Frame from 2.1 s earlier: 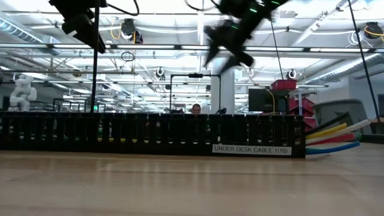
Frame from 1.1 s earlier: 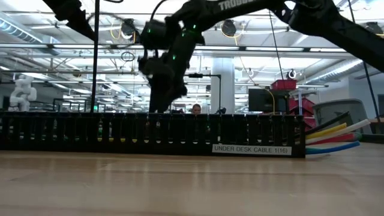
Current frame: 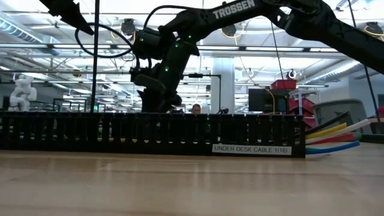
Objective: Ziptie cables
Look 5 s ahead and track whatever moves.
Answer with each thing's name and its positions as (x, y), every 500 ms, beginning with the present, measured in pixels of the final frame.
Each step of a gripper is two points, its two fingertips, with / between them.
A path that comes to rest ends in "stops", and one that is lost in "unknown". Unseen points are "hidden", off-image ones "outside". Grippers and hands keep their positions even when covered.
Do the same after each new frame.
robot's right gripper: (144, 125)/(153, 127) (146, 129)/(154, 130) (147, 135)/(155, 135) (141, 127)/(150, 128) (139, 126)/(148, 128) (139, 129)/(147, 131) (140, 130)/(147, 131) (140, 130)/(147, 131) (140, 130)/(147, 131) (142, 126)/(149, 127) (155, 113)/(160, 116)

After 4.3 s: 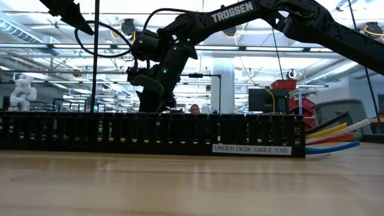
long black duct cover: hidden hidden hidden (236, 111) (248, 99) (263, 83) (282, 50) (291, 35) (310, 48) (313, 65) (309, 78)
robot's left gripper: (92, 35)/(94, 36) (92, 35)/(94, 36) (92, 35)/(94, 36) (92, 35)/(94, 36) (91, 36)/(93, 37) (91, 36)/(93, 38) (93, 37)/(94, 37) (86, 42)/(85, 43) (74, 41)/(72, 41) (73, 40)/(72, 38) (82, 67)/(80, 60)
robot's right gripper: (140, 126)/(147, 127) (144, 113)/(150, 116) (159, 110)/(164, 115) (165, 108)/(170, 115) (169, 90)/(173, 98) (185, 72)/(187, 83) (203, 42)/(206, 56) (231, 33)/(231, 49) (292, 69)/(283, 79) (276, 70)/(274, 79) (273, 73)/(263, 82)

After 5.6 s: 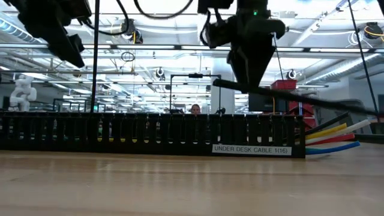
long black duct cover: (298, 99) (299, 98) (294, 98) (290, 97) (300, 94) (308, 81) (321, 85) (332, 94) (331, 101) stops
robot's left gripper: (81, 66)/(72, 54) (76, 71)/(63, 61) (78, 70)/(65, 62) (79, 71)/(67, 63) (82, 70)/(69, 64) (86, 70)/(74, 64) (81, 79)/(70, 75) (88, 75)/(78, 69) stops
robot's right gripper: (251, 90)/(245, 92) (247, 83)/(241, 90) (254, 91)/(249, 99) (222, 78)/(221, 87) (260, 88)/(251, 96) (279, 75)/(270, 88) (310, 86)/(295, 94) (339, 98)/(322, 106) (335, 102)/(320, 110) (344, 104)/(328, 110) (337, 105)/(324, 111)

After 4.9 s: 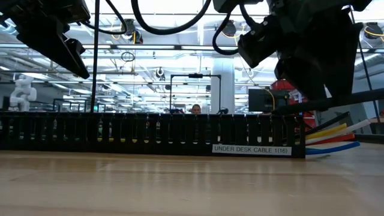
black slotted cable duct: (149, 134) (149, 134) (140, 133) (140, 133) (140, 133) (144, 132) (148, 132) (138, 131) (130, 131) stops
long black duct cover: (333, 103) (333, 102) (302, 110) (302, 103) (303, 97) (304, 97) (305, 96) (306, 95) (305, 98) (297, 101) (287, 98)
multicolored cable bundle: (183, 136) (183, 136) (167, 134) (167, 134) (167, 134) (168, 134) (169, 134) (157, 133) (148, 133) stops
black zip tie: (95, 58) (95, 58) (114, 58) (114, 58) (114, 58) (126, 59) (139, 59) (135, 59) (130, 59) stops
robot's left gripper: (87, 76)/(77, 69) (87, 76)/(77, 69) (90, 69)/(79, 59) (101, 35)/(87, 14) (135, 17)/outside (93, 102)/(81, 83) (113, 142)/(109, 139) (101, 143)/(93, 141) (84, 65)/(77, 47) (56, 69)/(50, 52) (30, 100)/(22, 88)
robot's right gripper: (336, 106)/(323, 111) (339, 104)/(325, 111) (270, 114)/(269, 115) (239, 85)/(244, 86) (241, 76)/(245, 75) (242, 75)/(246, 74) (244, 72)/(249, 71) (246, 71)/(251, 71) (243, 71)/(247, 74) (242, 93)/(242, 93) (245, 90)/(248, 90)

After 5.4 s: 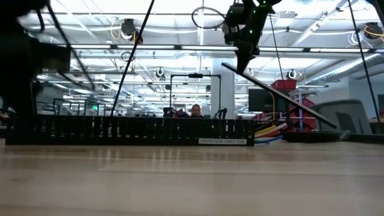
black slotted cable duct: (130, 131) (130, 131) (130, 131) (130, 131) (131, 131) (131, 131) (133, 131) (137, 131) stops
long black duct cover: (280, 95) (284, 92) (293, 90) (302, 93) (301, 102) (300, 111) (301, 111) (302, 110) (298, 110) (289, 106) (283, 103)
black zip tie: (130, 59) (121, 61) (116, 61) (115, 61) (114, 62) (114, 62) (114, 63) (115, 64) stops
robot's left gripper: (34, 126)/(31, 121) (31, 141)/(25, 144) (23, 135)/(12, 140) (23, 132)/(11, 137) (17, 131)/(7, 136) outside (20, 126)/(11, 125) (81, 107)/(79, 108) (119, 68)/(115, 65) (132, 89)/(128, 86) (121, 108)/(121, 108)
robot's right gripper: (239, 74)/(242, 74) (239, 69)/(241, 70) (232, 69)/(234, 75) (238, 80)/(236, 89) (252, 83)/(248, 92) (239, 98)/(235, 106) (245, 98)/(241, 106) (255, 94)/(250, 103) (246, 97)/(244, 105) (222, 74)/(225, 80) (223, 73)/(227, 79)

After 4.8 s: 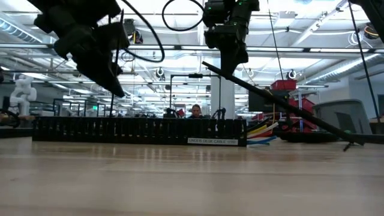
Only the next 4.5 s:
black slotted cable duct: (140, 131) (133, 131) (115, 131) (109, 131) stops
long black duct cover: (283, 103) (284, 103) (297, 101) (307, 97) (306, 103) (305, 112) (303, 118) (303, 119) (301, 129) (301, 124)
multicolored cable bundle: (155, 133) (150, 133) (133, 134) (126, 134) stops
black zip tie: (116, 65) (115, 64) (96, 63) (87, 61) (91, 63) (90, 63) (82, 61) (74, 60) stops
robot's left gripper: (122, 94)/(122, 94) (114, 133)/(114, 133) (85, 143)/(85, 143) (86, 142)/(86, 142) (84, 142)/(84, 142) (79, 142)/(79, 142) (92, 139)/(92, 139) (82, 141)/(82, 141) (85, 140)/(85, 140) (86, 140)/(86, 140)
robot's right gripper: (224, 73)/(228, 78) (224, 74)/(228, 79) (243, 74)/(245, 80) (258, 80)/(257, 89) (260, 87)/(257, 98) (252, 96)/(249, 107) (253, 110)/(249, 117) (256, 109)/(251, 117) (256, 120)/(250, 127) (258, 115)/(252, 123)

